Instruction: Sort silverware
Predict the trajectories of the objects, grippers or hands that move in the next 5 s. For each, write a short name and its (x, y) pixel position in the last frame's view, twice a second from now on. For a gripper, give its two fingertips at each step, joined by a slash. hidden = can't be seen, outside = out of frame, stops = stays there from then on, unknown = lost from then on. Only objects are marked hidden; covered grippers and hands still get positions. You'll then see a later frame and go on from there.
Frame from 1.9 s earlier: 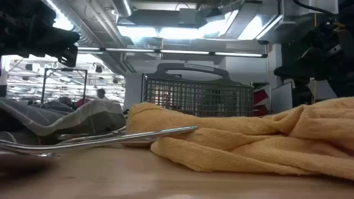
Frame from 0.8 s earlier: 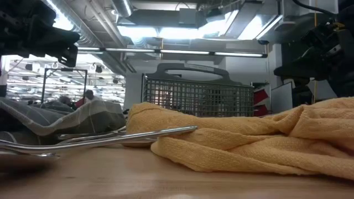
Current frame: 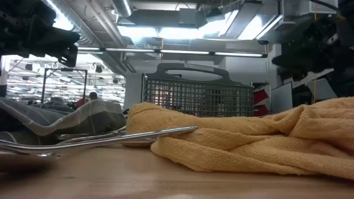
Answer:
silver fork: hidden hidden hidden hidden hidden hidden hidden (256, 117) (258, 91) (246, 56) (234, 48)
robot's right gripper: (272, 62)/(271, 63) (269, 30)/(269, 31) (262, 37)/(263, 38) (250, 74)/(250, 75) (252, 97)/(253, 99) (253, 120)/(256, 123) (258, 135)/(259, 135) (257, 132)/(257, 132) (247, 96)/(247, 96) (229, 47)/(230, 47) (231, 50)/(232, 50)

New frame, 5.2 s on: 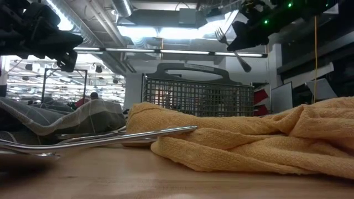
silver fork: (233, 50) (234, 60) (234, 69) (235, 79) (236, 88) (234, 93) stops
gray cutlery basket: (198, 100) (200, 100) (202, 100) (204, 100) stops
robot's left gripper: (81, 41)/(81, 41) (84, 43)/(84, 43) (84, 43)/(84, 43) (84, 43)/(84, 43) (84, 43)/(84, 43) (91, 40)/(91, 40) (98, 43)/(98, 43) (108, 76)/(108, 76) (115, 100)/(115, 100) (104, 123)/(108, 123) (102, 129)/(105, 129)
robot's right gripper: (228, 50)/(228, 50) (228, 61)/(229, 61) (233, 74)/(234, 74) (235, 79)/(236, 79) (234, 79)/(237, 79) (237, 74)/(240, 74) (245, 65)/(248, 67) (249, 47)/(251, 50) (251, 42)/(252, 46) stops

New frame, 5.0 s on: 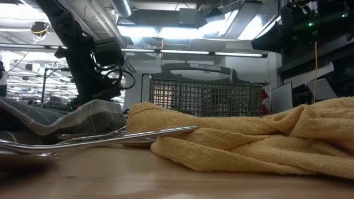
silver table knife: hidden hidden hidden (117, 87) (124, 64) (134, 25) (132, 18) (145, 16) (156, 25) (168, 51) (173, 67)
robot's left gripper: (102, 129)/(105, 129) (103, 128)/(105, 128) (107, 121)/(110, 120) (114, 102)/(116, 101) (127, 61)/(128, 59) (140, 22)/(140, 20) (140, 11)/(141, 11) (162, 3)/(162, 4) (169, 23)/(169, 26) (170, 48)/(168, 51) (169, 61)/(166, 64)

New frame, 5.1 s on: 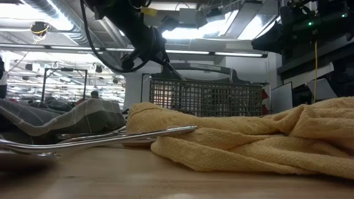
silver table knife: (173, 70) (176, 76) (180, 79) (185, 82) (186, 90) (185, 102) stops
robot's left gripper: (169, 62)/(166, 64) (172, 63)/(169, 67) (175, 63)/(171, 67) (175, 63)/(171, 67) (175, 60)/(173, 64) (168, 35)/(169, 38) (122, 43)/(123, 44) (94, 65)/(95, 65) (81, 88)/(82, 88) stops
robot's right gripper: (251, 44)/(252, 47) (251, 44)/(252, 47) (251, 44)/(252, 47) (251, 44)/(252, 47) (251, 42)/(252, 46) (251, 42)/(252, 46) (253, 22)/(254, 27) (255, 15)/(255, 21) (254, 33)/(254, 40) (290, 76)/(294, 82) (315, 107)/(321, 109)

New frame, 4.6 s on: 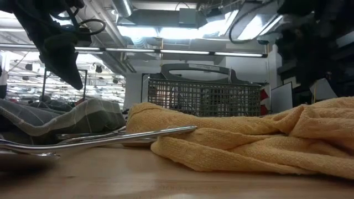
robot's right gripper: (299, 85)/(305, 90) (317, 111)/(323, 113) (322, 124)/(329, 125) (321, 130)/(328, 130) (322, 140)/(330, 140) (325, 142)/(329, 142) (325, 140)/(327, 140) (324, 130)/(324, 130) (322, 130)/(325, 130) (315, 136)/(322, 135) (318, 139)/(325, 138)

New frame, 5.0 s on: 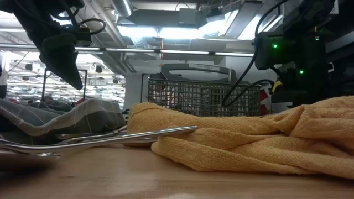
robot's right gripper: (318, 139)/(325, 138) (326, 134)/(333, 133) (333, 137)/(342, 135) (336, 144)/(345, 142) (341, 146)/(343, 146) (328, 138)/(332, 138) (325, 133)/(328, 133) (321, 131)/(322, 131) (317, 134)/(325, 134) (327, 145)/(335, 146) (331, 146)/(334, 146)

